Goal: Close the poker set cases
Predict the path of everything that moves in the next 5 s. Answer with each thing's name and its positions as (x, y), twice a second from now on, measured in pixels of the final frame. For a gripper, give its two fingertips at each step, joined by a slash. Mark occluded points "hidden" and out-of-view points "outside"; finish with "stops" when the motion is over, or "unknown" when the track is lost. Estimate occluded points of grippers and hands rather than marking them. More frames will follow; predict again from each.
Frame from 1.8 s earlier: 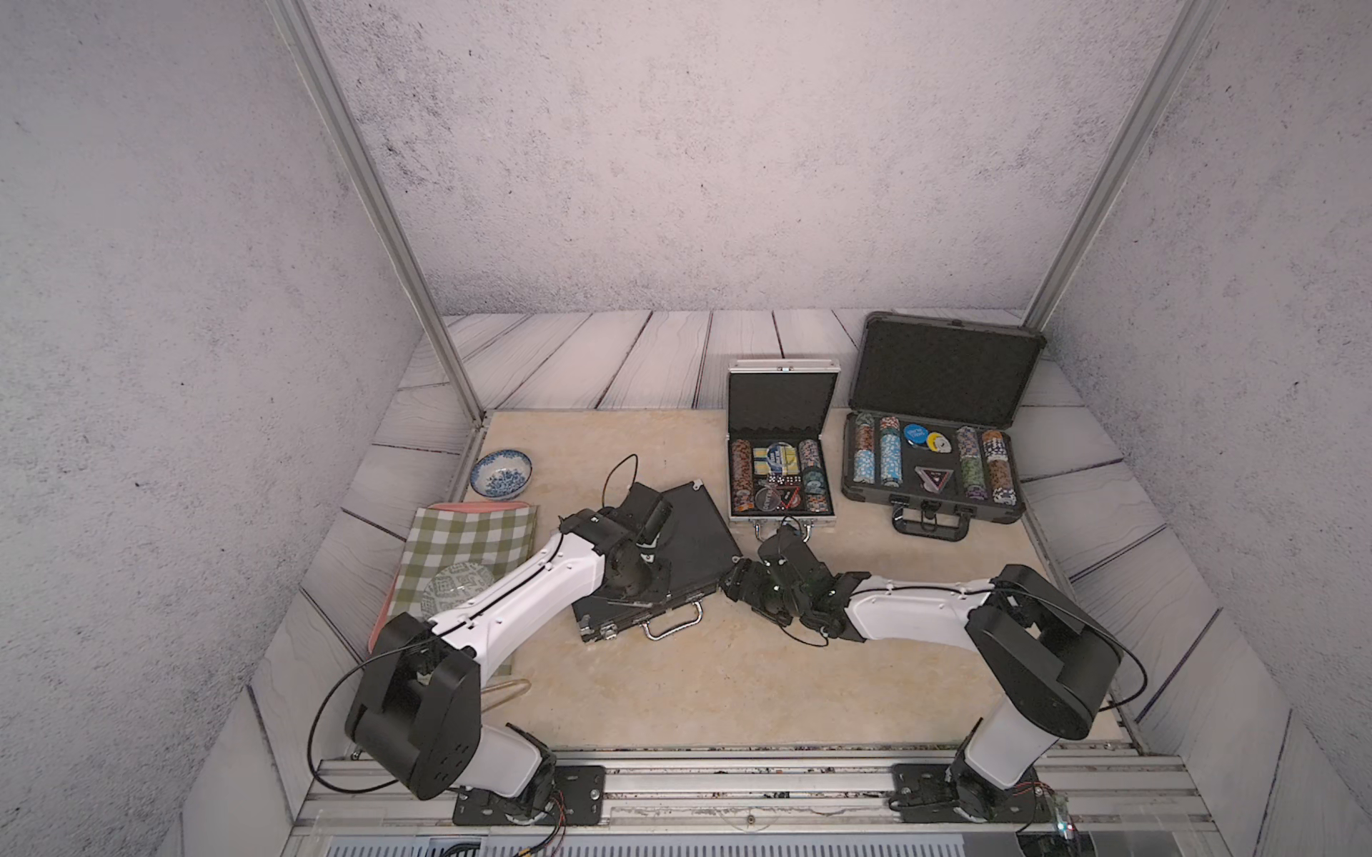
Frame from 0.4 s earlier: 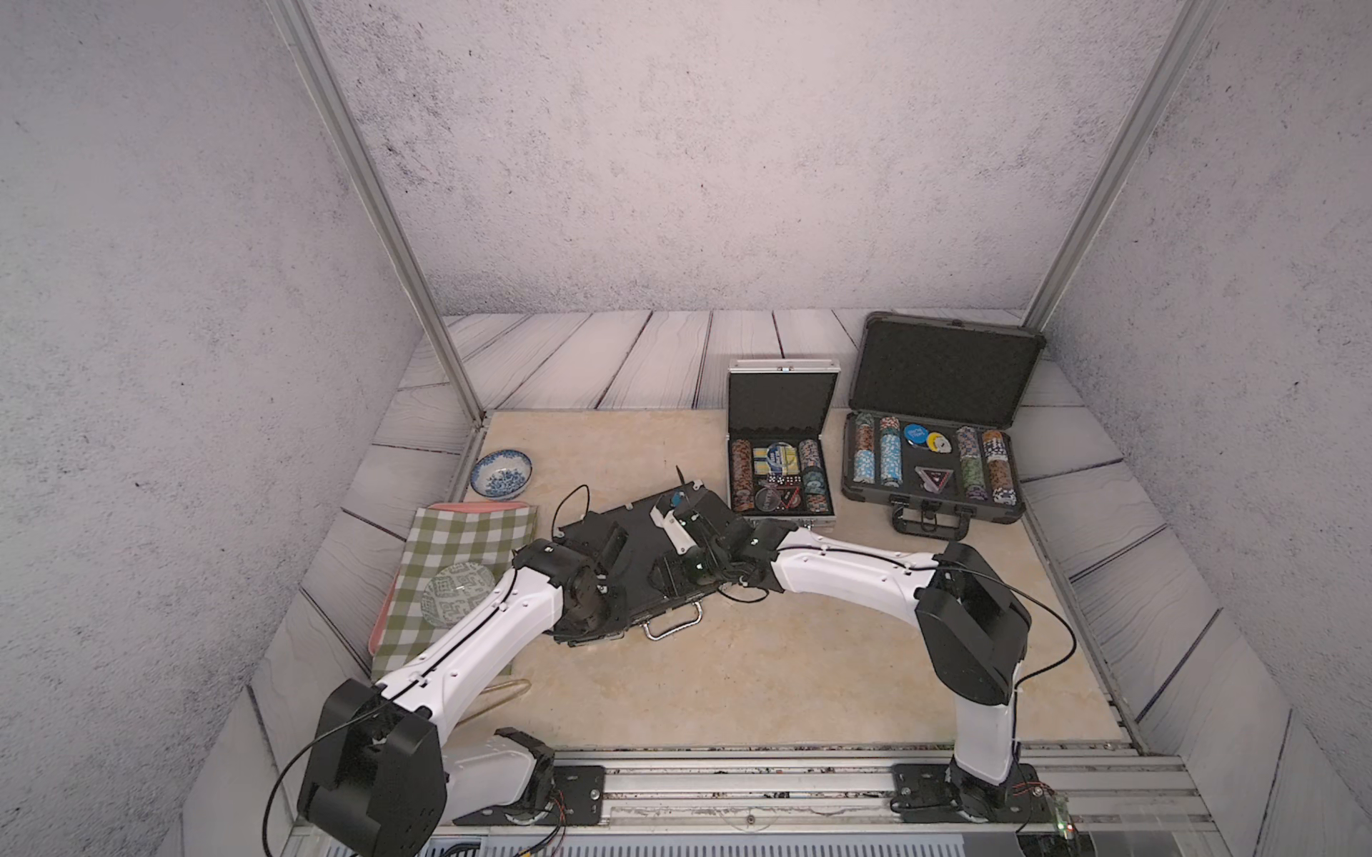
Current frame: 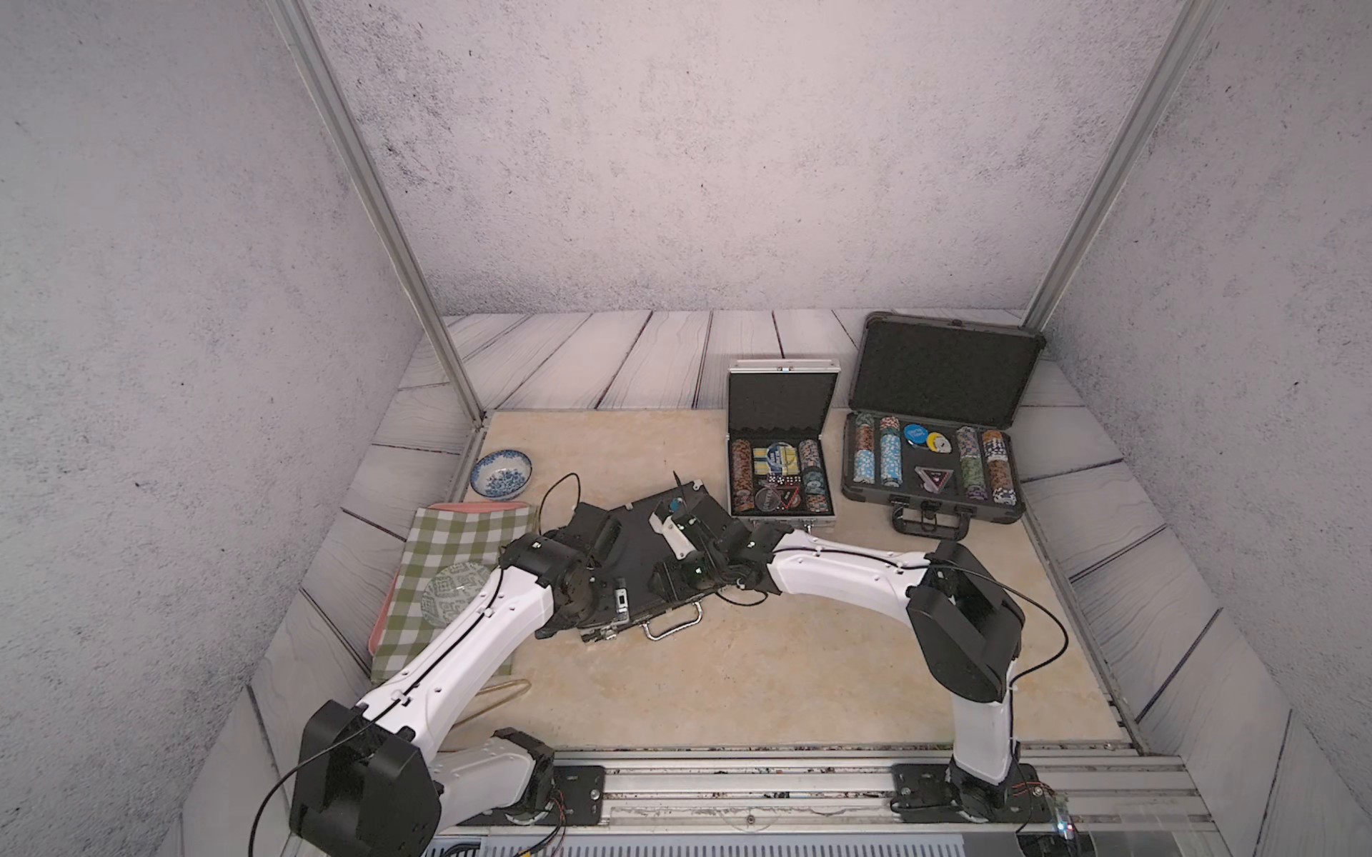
robot's left gripper: (561, 622)/(614, 612) (573, 603)/(595, 595) (575, 605)/(592, 596) (583, 596)/(598, 586) (584, 591)/(598, 580) (575, 597)/(590, 587) (567, 607)/(581, 600) (591, 634)/(598, 630) (593, 652)/(599, 650) (587, 659)/(591, 657) (583, 634)/(592, 629)
robot's right gripper: (647, 588)/(666, 580) (640, 606)/(658, 599) (629, 637)/(648, 630) (598, 637)/(612, 630) (593, 642)/(607, 635) (607, 659)/(621, 653) (631, 650)/(645, 643) (632, 562)/(646, 556) stops

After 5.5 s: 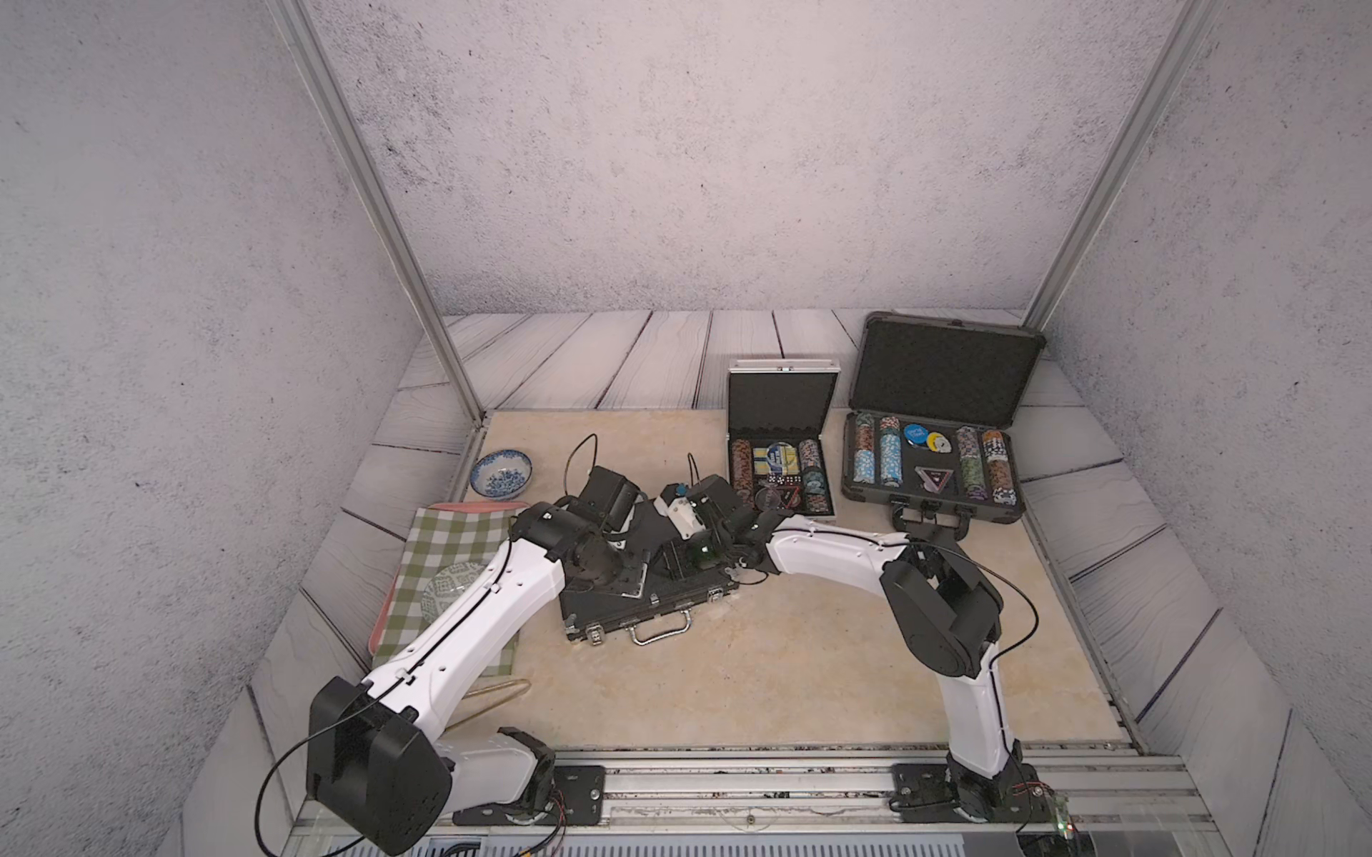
black poker case with silver handle: (639, 563) (639, 563) (639, 563) (640, 565) (642, 567) (650, 575) (667, 588) (682, 589) stops
robot's left gripper: (599, 574)/(639, 579) (542, 548)/(585, 545) (528, 545)/(571, 535) (527, 538)/(569, 527) (529, 536)/(569, 525) (533, 538)/(571, 528) (585, 546)/(617, 545) (594, 576)/(623, 575) (614, 605)/(631, 604) stops
robot's right gripper: (650, 567)/(664, 562) (701, 597)/(721, 591) (689, 623)/(707, 618) (679, 615)/(694, 610) (681, 619)/(689, 615) (702, 626)/(707, 623) (737, 626)/(745, 622) (758, 623)/(777, 616) (731, 621)/(769, 625) (690, 630)/(731, 663) (664, 633)/(702, 672)

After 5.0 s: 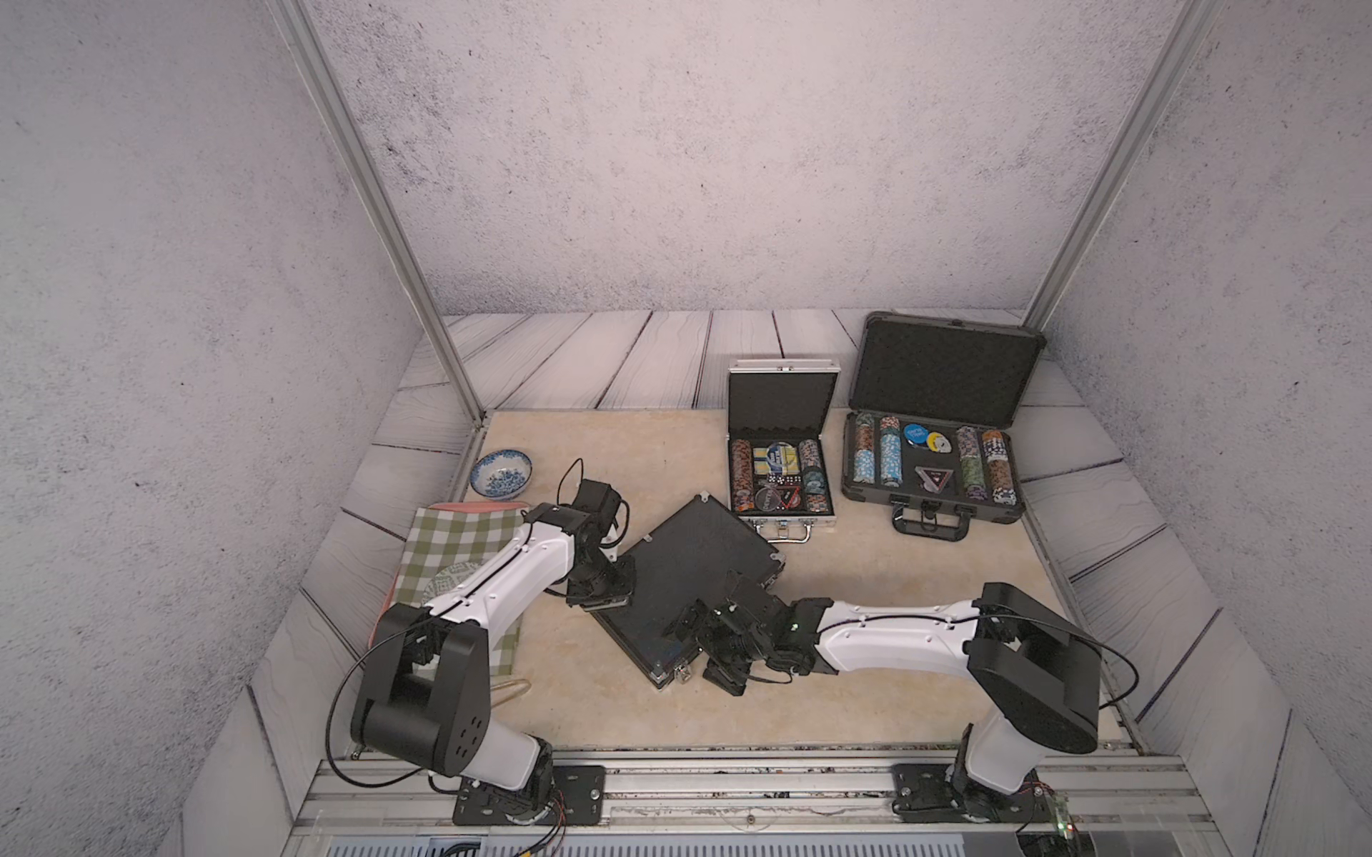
robot's left gripper: (615, 605)/(630, 603) (616, 605)/(629, 603) (615, 605)/(628, 603) (615, 605)/(628, 603) (615, 605)/(627, 603) (613, 602)/(623, 600) (613, 601)/(622, 600) (607, 596)/(622, 593) (576, 549)/(597, 545) (593, 550)/(616, 545) (602, 548)/(617, 545)
robot's right gripper: (664, 633)/(702, 672) (658, 626)/(691, 667) (662, 642)/(698, 683) (655, 641)/(688, 680) (656, 639)/(687, 677) (660, 637)/(688, 674) (659, 637)/(685, 670) (651, 630)/(679, 664) (655, 638)/(688, 664) (647, 637)/(681, 660) (636, 631)/(669, 656)

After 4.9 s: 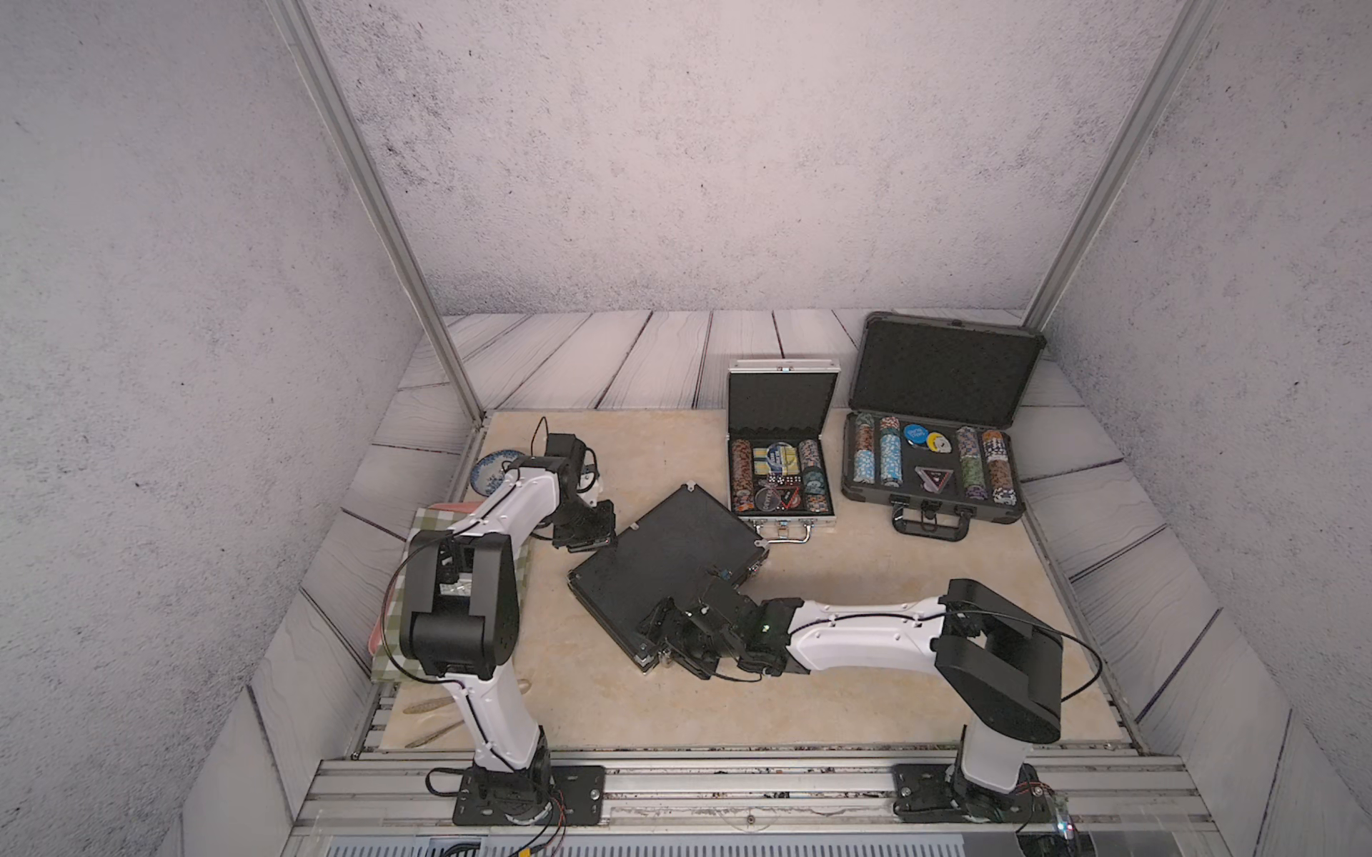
robot's right gripper: (636, 629)/(669, 653) (641, 642)/(677, 670) (638, 637)/(671, 663) (634, 638)/(665, 664) (633, 635)/(663, 660) (635, 635)/(666, 659) (637, 635)/(666, 658) (633, 634)/(657, 654) (641, 634)/(674, 652) (709, 609)/(736, 614) (723, 610)/(745, 603)

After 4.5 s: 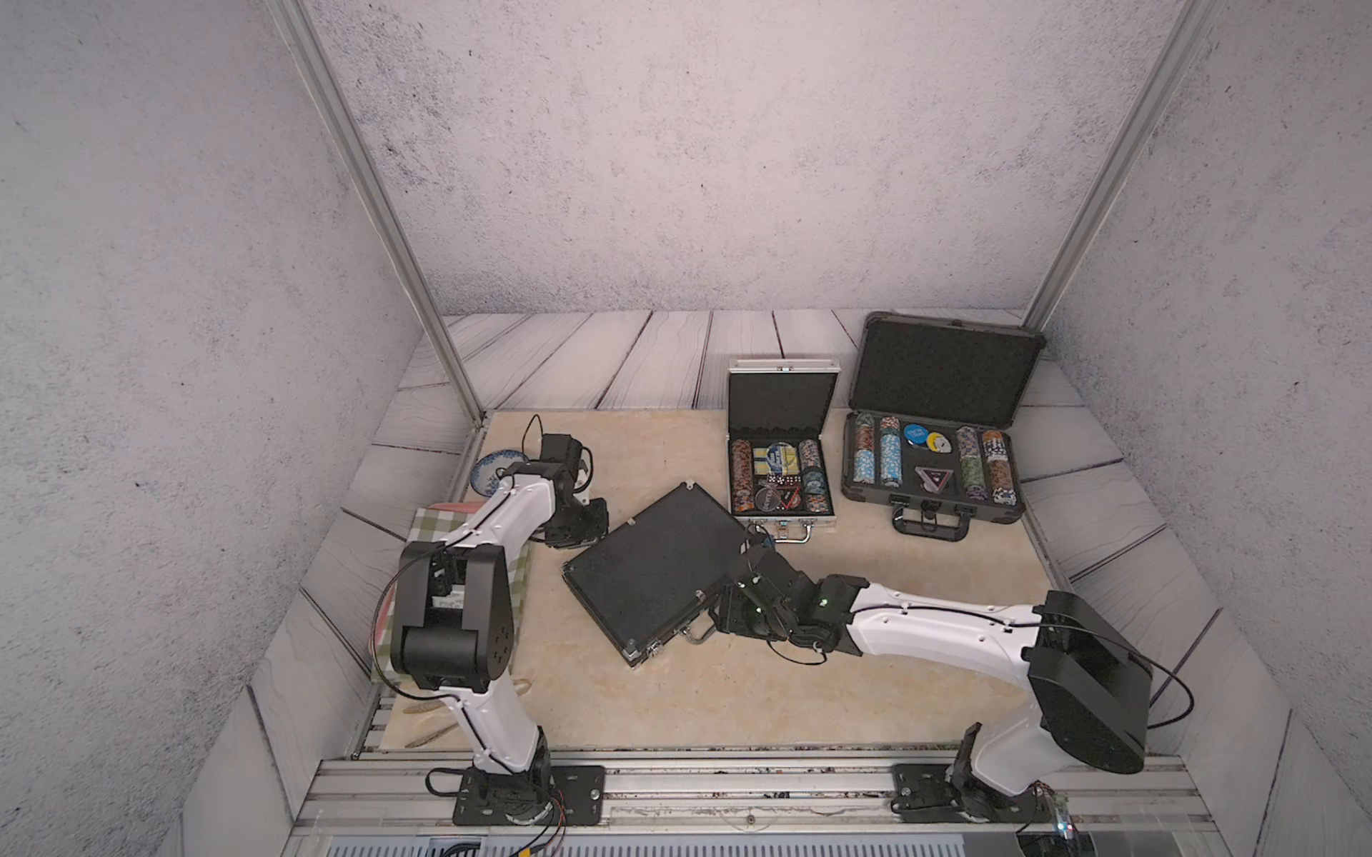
robot's left gripper: (595, 542)/(601, 541) (591, 546)/(596, 545) (592, 555)/(598, 554) (628, 542)/(634, 542) stops
robot's right gripper: (710, 609)/(736, 614) (723, 610)/(745, 603) (729, 597)/(760, 591) (731, 564)/(764, 571) (727, 559)/(759, 572) (724, 558)/(754, 574) (722, 557)/(751, 574) (722, 551)/(745, 568) stops

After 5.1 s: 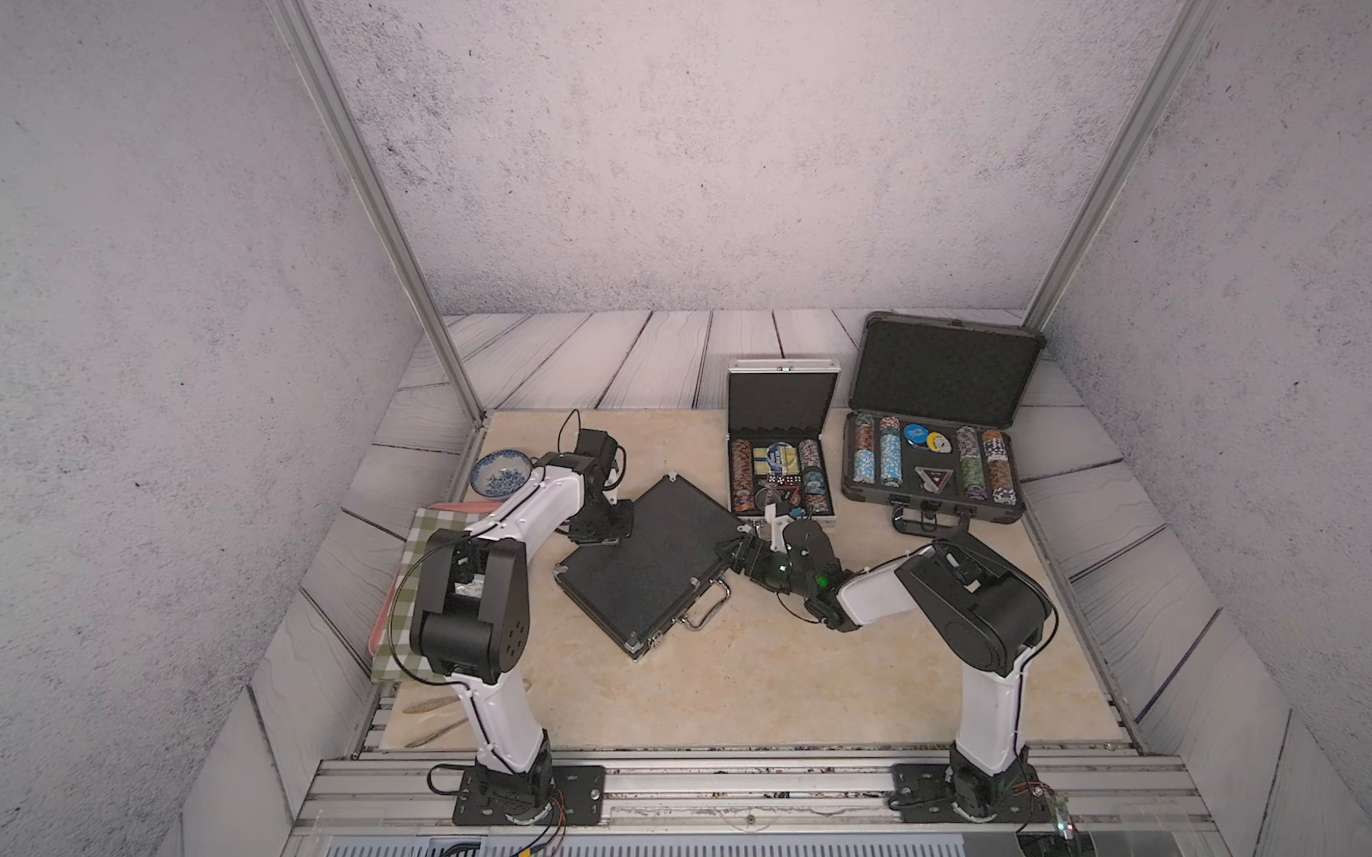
robot's right gripper: (714, 550)/(736, 563) (711, 551)/(736, 562) (710, 550)/(738, 562) (714, 541)/(739, 558) (714, 533)/(734, 554) (711, 530)/(729, 550) (719, 558)/(741, 572) (729, 588)/(755, 587) (727, 590)/(748, 586) (716, 579)/(734, 577) (712, 581)/(720, 580)

